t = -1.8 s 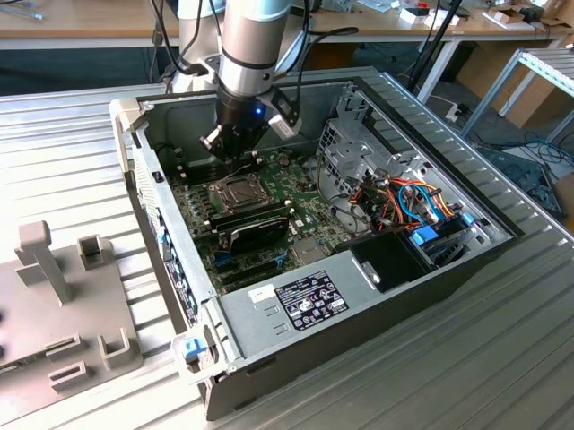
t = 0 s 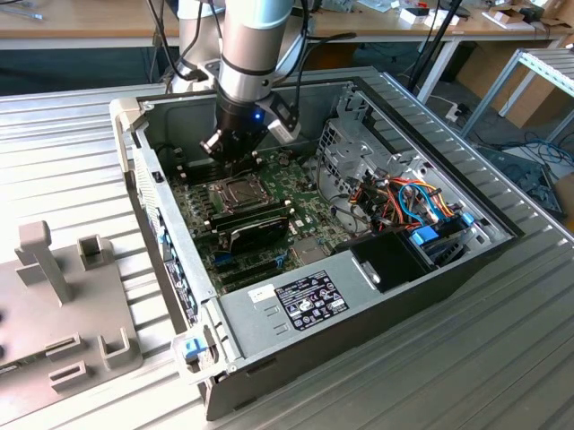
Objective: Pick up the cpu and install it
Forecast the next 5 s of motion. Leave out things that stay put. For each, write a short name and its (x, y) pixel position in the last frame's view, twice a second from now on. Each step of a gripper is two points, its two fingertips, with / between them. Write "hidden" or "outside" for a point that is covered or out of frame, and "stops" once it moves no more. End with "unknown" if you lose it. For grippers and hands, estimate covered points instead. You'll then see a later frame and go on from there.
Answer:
gripper: (232, 170)/(232, 170) (232, 171)/(232, 171) (232, 172)/(232, 172) (232, 172)/(232, 173) (232, 173)/(232, 173) (233, 168)/(232, 168) (232, 165)/(232, 165) (230, 161)/(230, 161) (230, 155)/(230, 155) stops

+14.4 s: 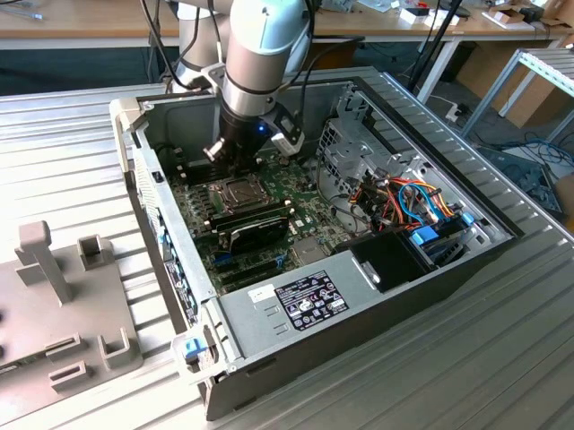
gripper: (235, 169)/(235, 169) (234, 168)/(234, 169) (234, 168)/(234, 168) (235, 165)/(235, 165) (234, 165)/(234, 166) (234, 164)/(234, 164) (234, 162)/(234, 162) (228, 164)/(228, 164) (228, 163)/(228, 163) (228, 161)/(228, 161) (229, 156)/(229, 156)

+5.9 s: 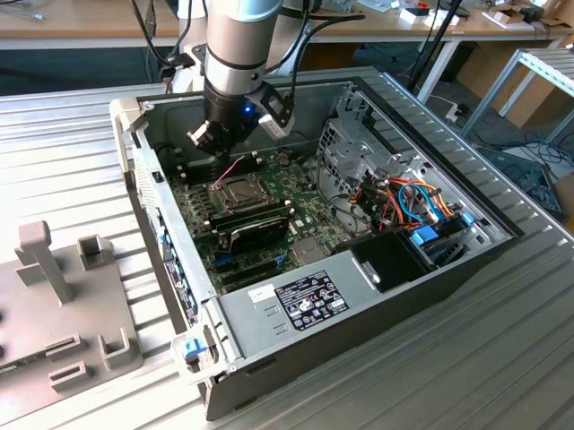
gripper: (224, 157)/(224, 157) (223, 158)/(223, 158) (225, 161)/(225, 161) (225, 161)/(225, 161) (226, 163)/(226, 163) (227, 163)/(227, 164) (229, 165)/(228, 165) (230, 167)/(229, 167) (233, 167)/(233, 167) stops

